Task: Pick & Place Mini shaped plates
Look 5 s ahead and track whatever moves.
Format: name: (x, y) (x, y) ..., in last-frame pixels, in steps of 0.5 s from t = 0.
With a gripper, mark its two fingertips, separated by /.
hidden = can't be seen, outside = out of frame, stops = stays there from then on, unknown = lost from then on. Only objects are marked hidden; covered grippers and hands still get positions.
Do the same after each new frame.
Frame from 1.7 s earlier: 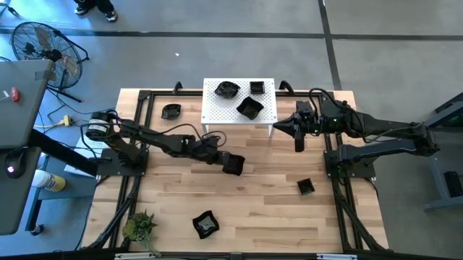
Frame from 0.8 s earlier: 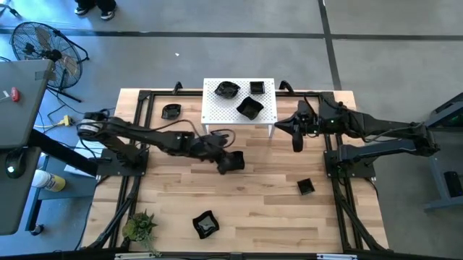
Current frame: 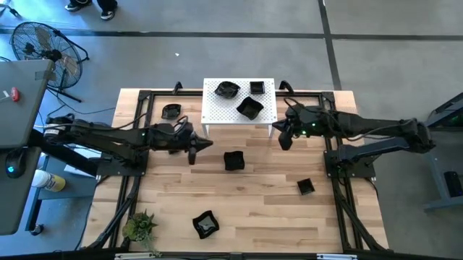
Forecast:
black flared square dish: (234, 160) (234, 160) (234, 160) (234, 160) (234, 160) (234, 161) (235, 163) (235, 163) (235, 163) (236, 158) (239, 150)
robot's left gripper: (213, 143)/(213, 143) (205, 140)/(205, 140) (201, 139)/(201, 139) (199, 142)/(199, 142) (195, 140)/(195, 140) (192, 142)/(192, 142) stops
robot's right gripper: (271, 125)/(272, 125) (266, 138)/(266, 137) (256, 160)/(260, 157) (246, 161)/(251, 159) (242, 156)/(247, 154) (241, 158)/(244, 156) (242, 158)/(243, 158) (241, 159)/(242, 158) (243, 160)/(245, 159) (242, 164)/(244, 163) (241, 166)/(241, 166)

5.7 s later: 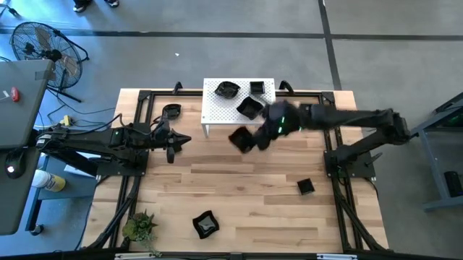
black flared square dish: (242, 139) (245, 123) (248, 108) stops
robot's left gripper: (191, 138)/(191, 138) (192, 139)/(192, 139) (195, 141)/(195, 141) (195, 141)/(195, 141) (195, 142)/(195, 142) (188, 144)/(188, 144) (188, 146)/(188, 146) (171, 139)/(173, 140) (171, 131)/(172, 132) (172, 136)/(176, 138) (171, 139)/(175, 141)
robot's right gripper: (250, 138)/(250, 138) (257, 101)/(258, 101) (256, 101)/(256, 100) (255, 101)/(256, 100) (257, 99)/(257, 99) (264, 122)/(265, 122) (274, 126)/(274, 126) stops

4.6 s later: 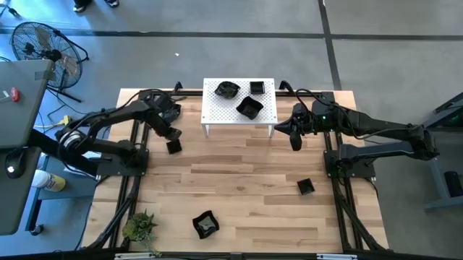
small black square plate: (174, 147) (174, 145) (178, 146) (180, 148) (181, 149) (183, 151) (186, 155) (205, 135) (215, 130) (221, 126) (223, 126)
robot's left gripper: (172, 138)/(176, 139) (172, 139)/(175, 141) (174, 142)/(176, 142) (174, 142)/(178, 143) (176, 147)/(179, 149) (178, 150)/(179, 150) (181, 156)/(181, 156) (203, 139)/(203, 139) (215, 130)/(215, 130) (218, 127)/(218, 127) (219, 128)/(219, 128)
robot's right gripper: (274, 128)/(274, 128) (274, 128)/(274, 128) (274, 128)/(274, 128) (274, 128)/(274, 128) (274, 126)/(274, 126) (273, 126)/(273, 126) (272, 132)/(272, 132) (253, 136)/(254, 135) (234, 130)/(237, 129) (230, 128)/(232, 127) (228, 127)/(230, 126)

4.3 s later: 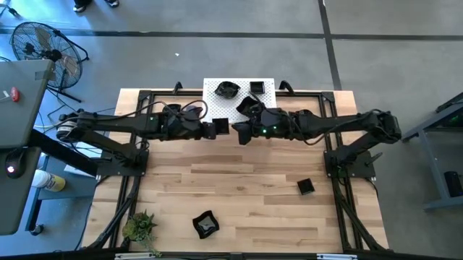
small black square plate: (221, 126) (222, 126) (224, 126) (228, 122) (244, 102) (257, 87) stops
robot's left gripper: (217, 128)/(217, 128) (219, 127)/(219, 127) (220, 127)/(220, 127) (218, 126)/(222, 127) (201, 112)/(204, 116) (205, 119)/(205, 120) (205, 119)/(205, 119) (203, 119)/(203, 119) (199, 117)/(199, 117) (203, 120)/(203, 120) (204, 124)/(204, 124)
robot's right gripper: (232, 127)/(234, 125) (229, 127)/(230, 126) (229, 125)/(230, 125) (230, 123)/(230, 123) (245, 97)/(245, 97) (261, 87)/(261, 87) (261, 86)/(261, 86) (261, 83)/(263, 83) (271, 103)/(271, 103) (294, 106)/(294, 106) (297, 104)/(300, 103)

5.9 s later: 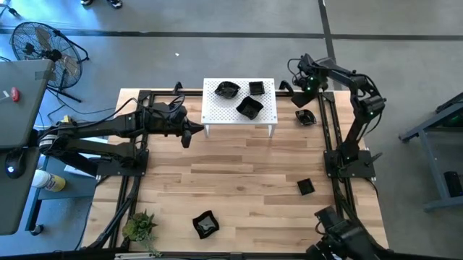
black oval dish: (305, 117) (305, 117) (305, 116) (305, 116) (305, 114) (303, 115) (301, 114) (301, 104) (283, 82) (251, 63) (235, 72)
robot's left gripper: (204, 127)/(204, 127) (204, 128)/(204, 128) (204, 129)/(204, 129) (204, 130)/(204, 130) (204, 130)/(204, 130) (204, 130)/(204, 130) (204, 130)/(204, 130) (204, 129)/(204, 129) (204, 127)/(204, 127) (204, 115)/(204, 115) (201, 114)/(201, 114)
robot's right gripper: (303, 106)/(307, 103) (303, 107)/(308, 103) (302, 116)/(305, 112) (302, 115)/(304, 113) (300, 110)/(303, 105) (298, 112)/(300, 109) (300, 111)/(300, 111) (303, 95)/(303, 95) (304, 80)/(305, 80) (262, 62)/(263, 62) (237, 70)/(238, 70)

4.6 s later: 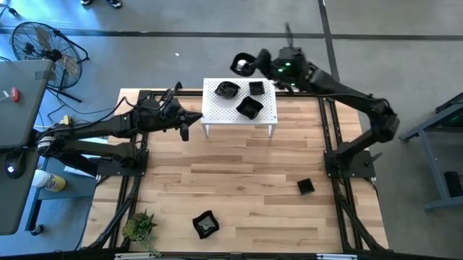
black oval dish: (243, 65) (233, 73) (227, 79) (232, 90) (235, 103) (235, 105) (231, 106) (227, 104) (219, 91) (222, 85) (229, 88)
robot's left gripper: (203, 114)/(203, 114) (201, 114)/(201, 114) (201, 115)/(201, 115) (198, 102)/(199, 102) (208, 103)/(211, 106) (214, 101)/(217, 104) (219, 101)/(221, 103) (219, 100)/(219, 100) (209, 85)/(209, 85) (214, 78)/(214, 78) (224, 79)/(224, 79)
robot's right gripper: (255, 64)/(255, 64) (235, 73)/(236, 73) (239, 79)/(239, 80) (241, 85)/(241, 85) (245, 96)/(245, 96) (242, 97)/(243, 97) (238, 97)/(238, 96) (236, 99)/(238, 97) (240, 105)/(245, 102) (256, 102)/(257, 102) (256, 103)/(256, 103)

